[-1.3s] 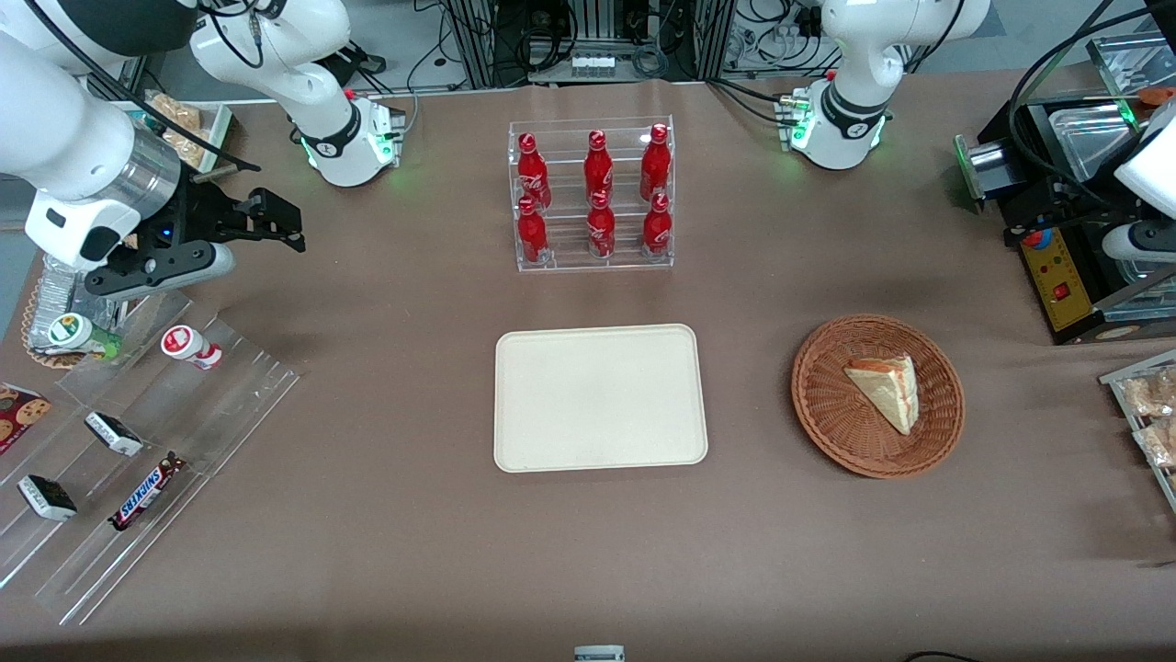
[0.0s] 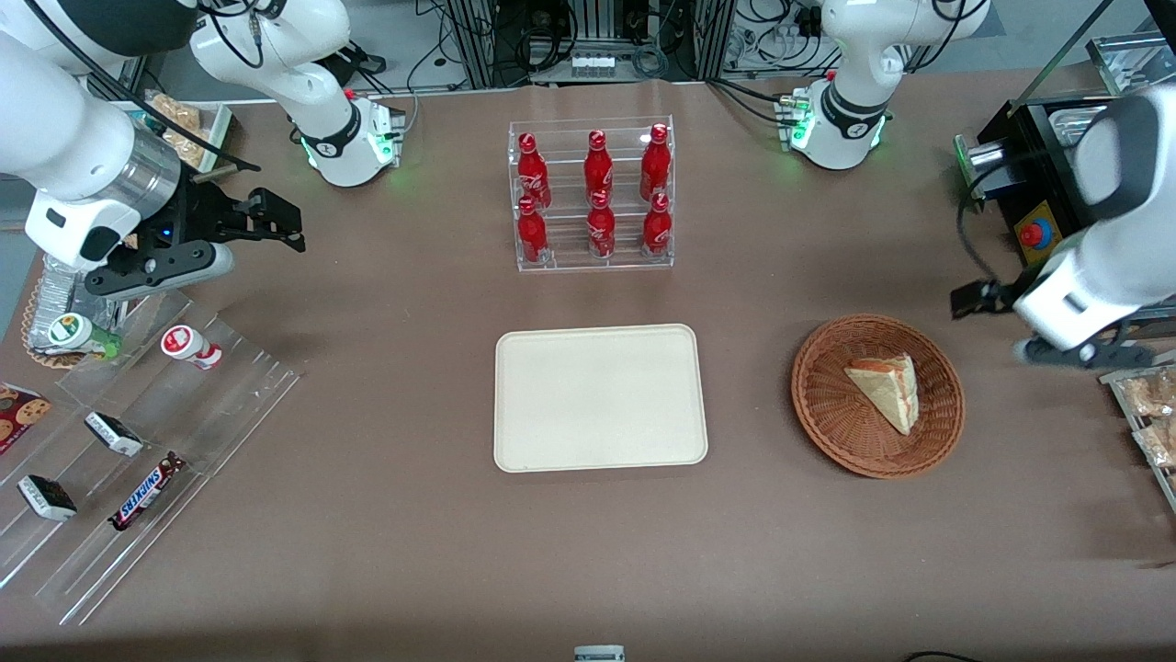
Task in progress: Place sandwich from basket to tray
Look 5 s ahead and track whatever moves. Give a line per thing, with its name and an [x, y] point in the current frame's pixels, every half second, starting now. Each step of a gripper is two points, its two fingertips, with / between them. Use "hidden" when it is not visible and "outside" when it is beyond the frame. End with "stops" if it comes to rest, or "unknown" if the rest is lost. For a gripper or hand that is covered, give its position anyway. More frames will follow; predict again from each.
triangular sandwich: [888, 390] [888, 390] [888, 390] [870, 396] [762, 409] [629, 393] [606, 391] [594, 390] stops
gripper: [956, 315]/[1023, 318] [904, 372]/[957, 363] [893, 394]/[917, 358] [885, 390]/[894, 376] [763, 404]/[775, 396] [622, 375]/[636, 373] [598, 375]/[606, 373] [581, 382]/[612, 376] [606, 353]/[666, 340] [751, 367]/[814, 355] [855, 318]/[922, 313]

